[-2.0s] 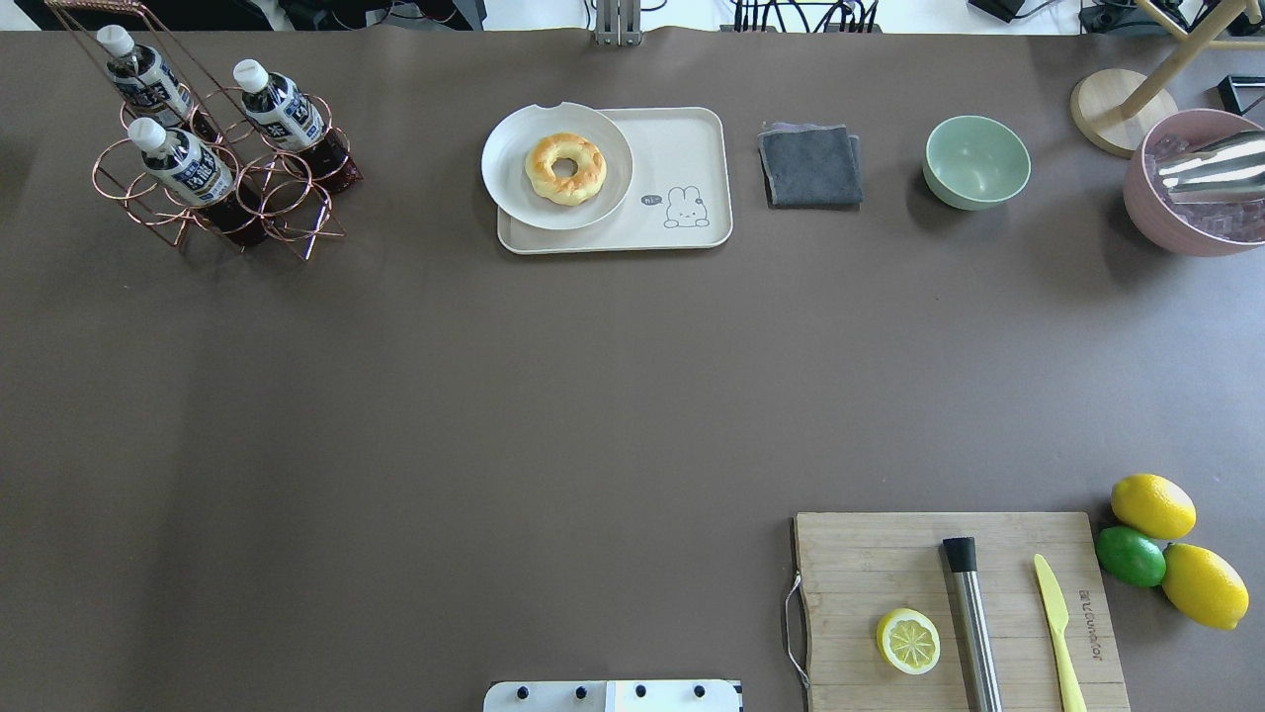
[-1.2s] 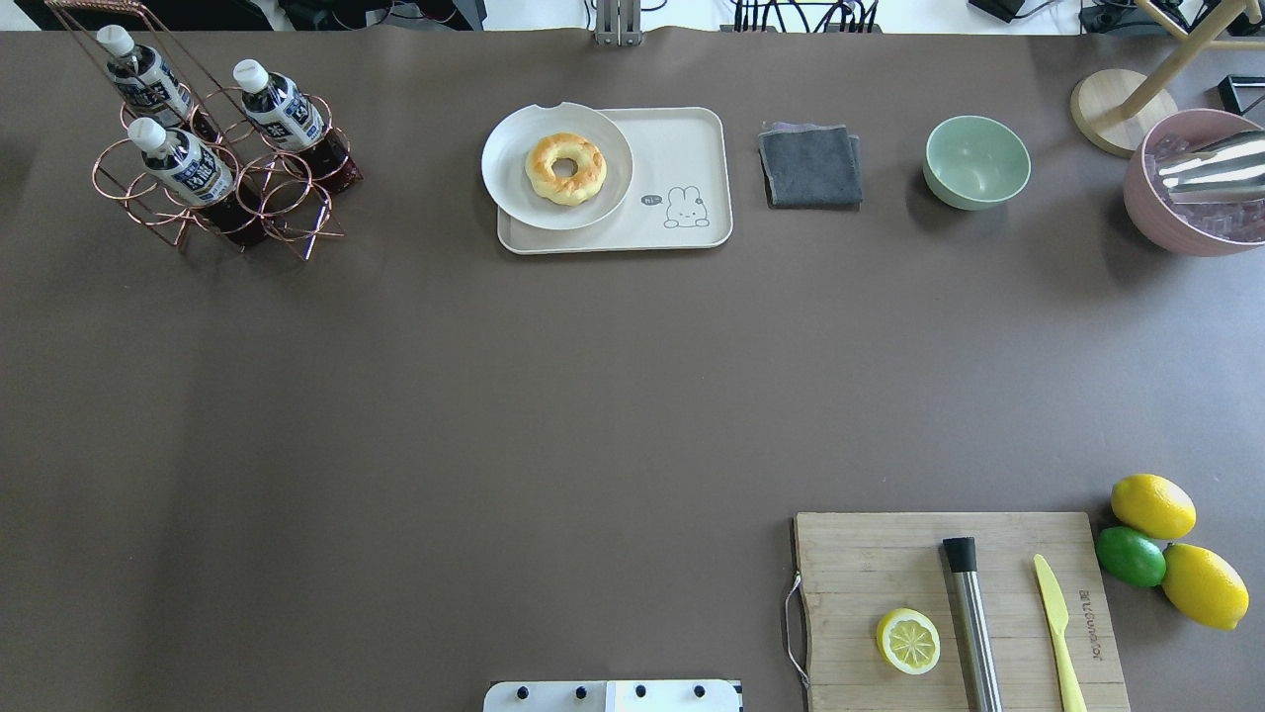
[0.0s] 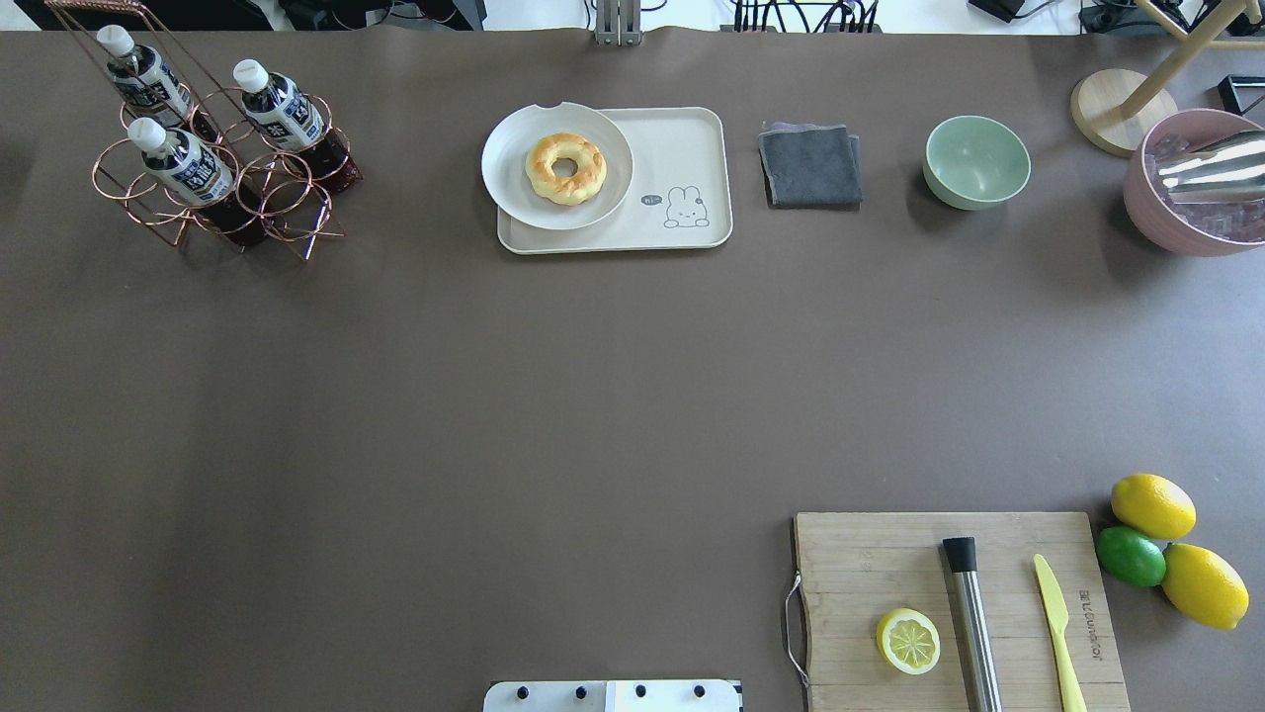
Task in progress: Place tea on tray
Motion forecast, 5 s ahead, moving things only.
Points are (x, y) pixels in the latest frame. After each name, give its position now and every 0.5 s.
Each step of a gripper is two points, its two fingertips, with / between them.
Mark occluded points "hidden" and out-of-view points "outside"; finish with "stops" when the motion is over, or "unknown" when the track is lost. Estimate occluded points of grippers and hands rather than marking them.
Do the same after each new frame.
robot's left gripper: outside outside outside outside outside outside outside outside/(11, 224) (32, 154)/(111, 174) (77, 132)/(156, 152) (95, 128)/(173, 146)

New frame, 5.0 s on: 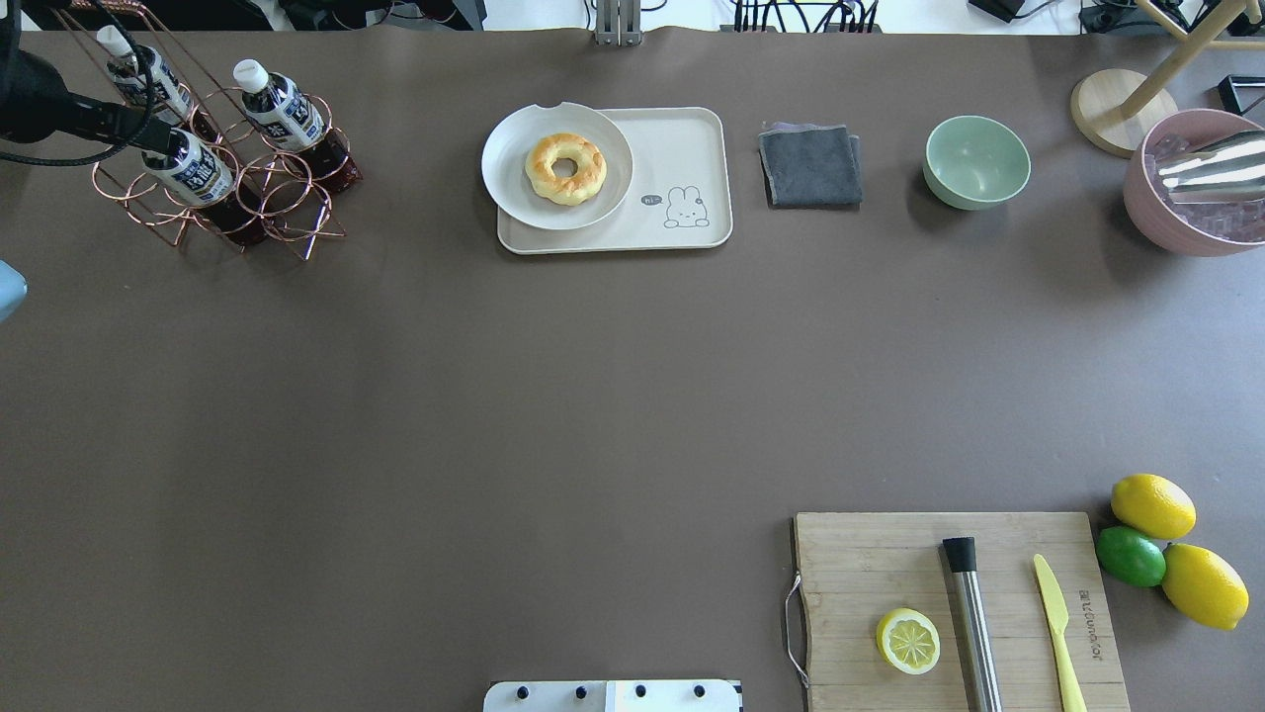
tea bottle with white cap: (200, 182) (200, 182) (200, 182) (200, 182) (200, 182) (200, 182) (200, 182) (198, 180) (186, 163) (135, 116) (136, 103)
tea bottle with white cap: (162, 97) (162, 97) (162, 97) (162, 97) (162, 97) (162, 97) (162, 97) (162, 97) (162, 97) (161, 116) (160, 127)
robot's left gripper: (95, 128)/(173, 146) (111, 141)/(187, 151) (123, 138)/(196, 148) (122, 134)/(189, 143) (125, 134)/(186, 142) (130, 129)/(172, 134) (132, 127)/(167, 131) (137, 129)/(165, 132) (122, 108)/(149, 110) (42, 26)/(72, 24) outside

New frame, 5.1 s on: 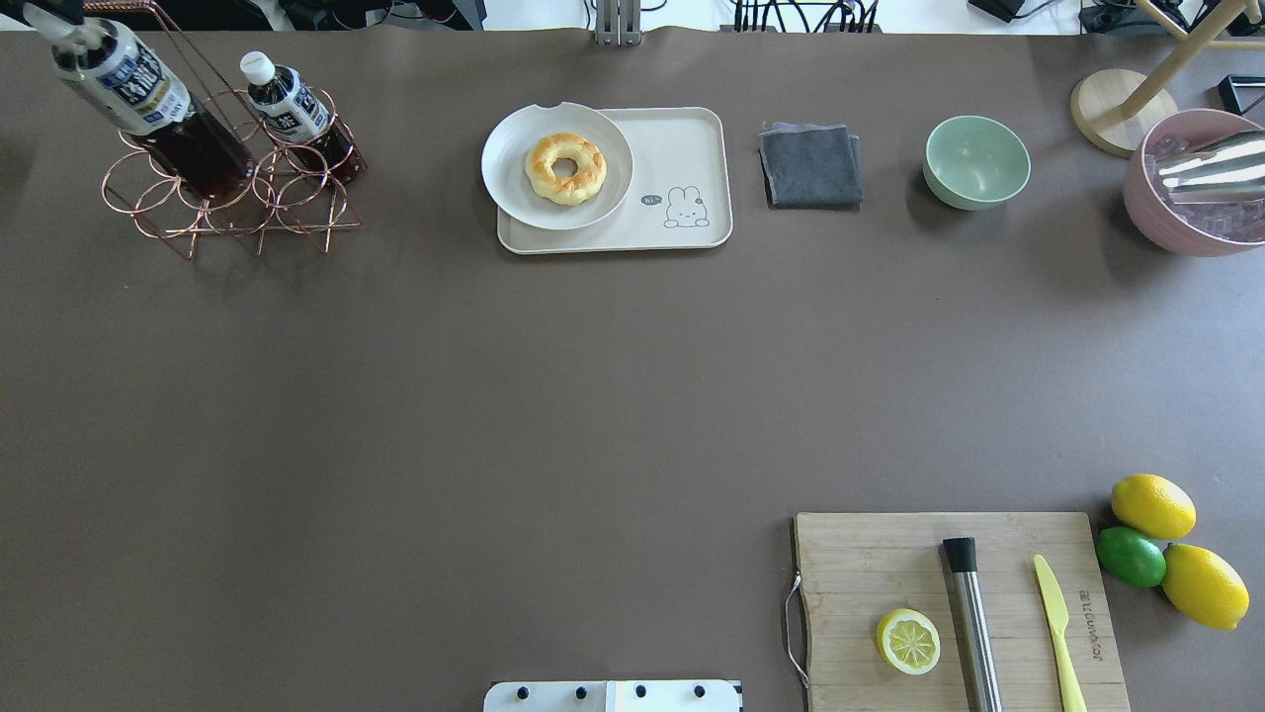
tea bottle with white cap: (152, 109) (342, 178) (538, 319) hidden hidden hidden (621, 407) stops
robot's left gripper: (37, 12)/(74, 10) (271, 97)/(309, 95) (507, 267)/(543, 265) (594, 358)/(628, 356) (599, 368)/(632, 366) (595, 369)/(629, 367) (539, 334)/(637, 330) (385, 248)/(483, 257) (200, 232)/(285, 249) (25, 236)/(102, 250) outside/(30, 277)
robot's right gripper: outside outside outside outside outside outside outside (1206, 303)/outside (935, 297)/(1013, 301) (665, 321)/(761, 323) (546, 385)/(645, 384)

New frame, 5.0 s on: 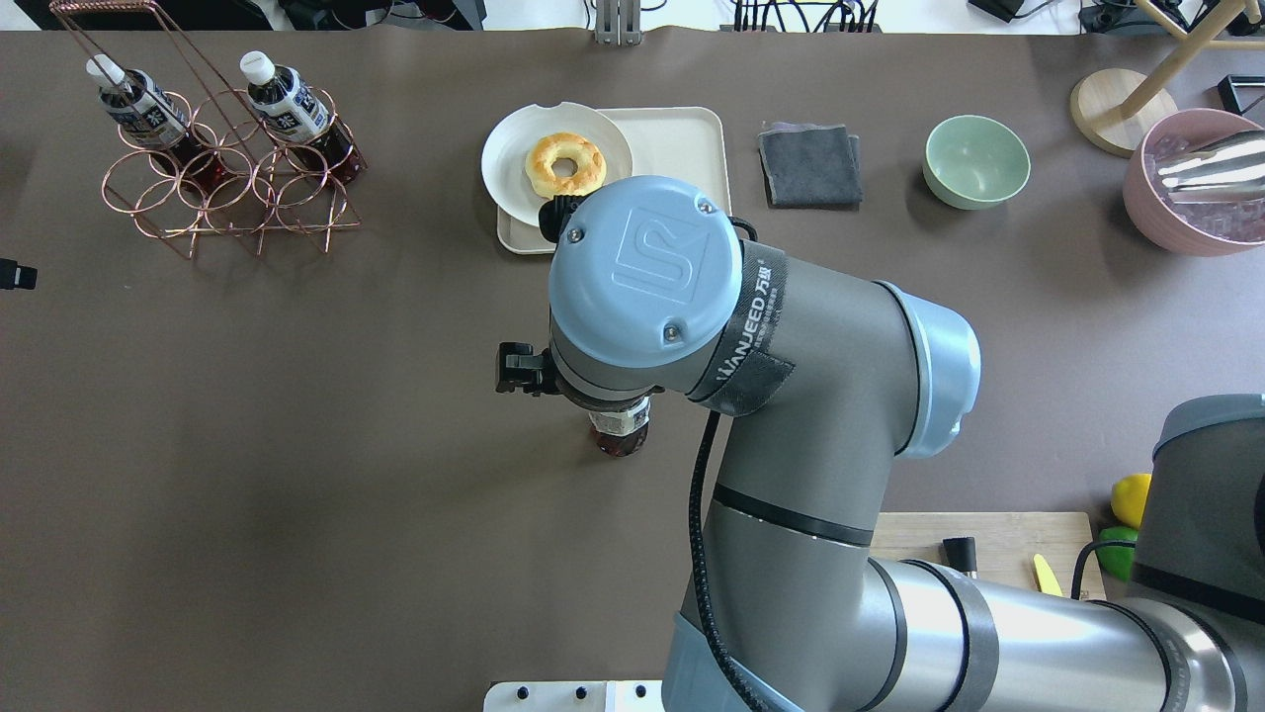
tea bottle with white cap: (621, 407) (621, 407) (621, 407) (619, 407) (623, 361) (646, 251) (676, 111) (680, 92) (673, 111) (681, 126) (690, 131)
robot's left gripper: outside/(30, 277) outside/(26, 276) outside/(28, 272) outside/(27, 273) outside/(25, 273) outside/(24, 272) outside/(23, 269) outside/(23, 262) outside/(15, 264) outside/(5, 271) outside/(5, 270)
robot's right gripper: (546, 385)/(645, 384) (567, 369)/(661, 365) (579, 383)/(669, 379) (587, 388)/(650, 385) (605, 372)/(638, 370) (640, 236)/(674, 233) (655, 73)/(685, 70) (669, 50)/(697, 46) (658, 69)/(686, 65) (669, 86)/(696, 81) (679, 91)/(709, 86)

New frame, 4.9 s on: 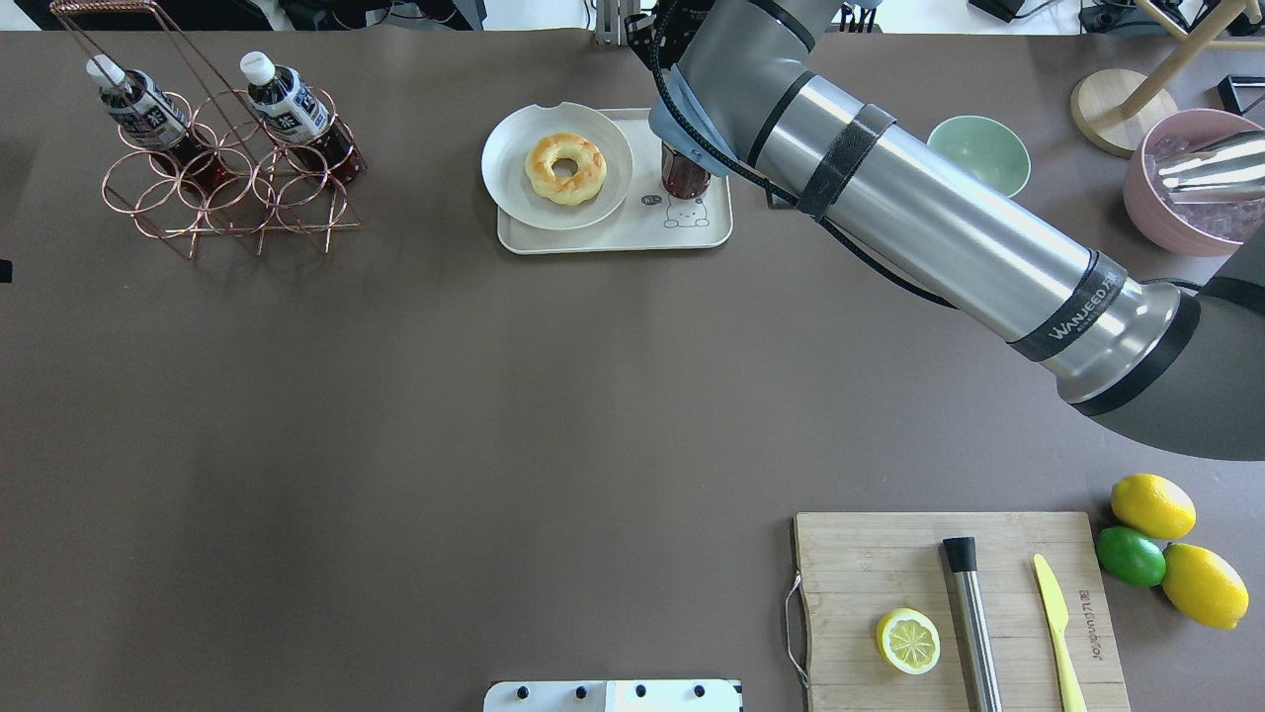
robot's left gripper: outside/(5, 270) outside/(4, 269) outside outside outside outside outside outside outside outside outside
robot's right gripper: (677, 89)/(705, 84) (672, 84)/(732, 75) (802, 52)/(882, 41) (1085, 145)/(1168, 118) outside outside outside outside outside stops

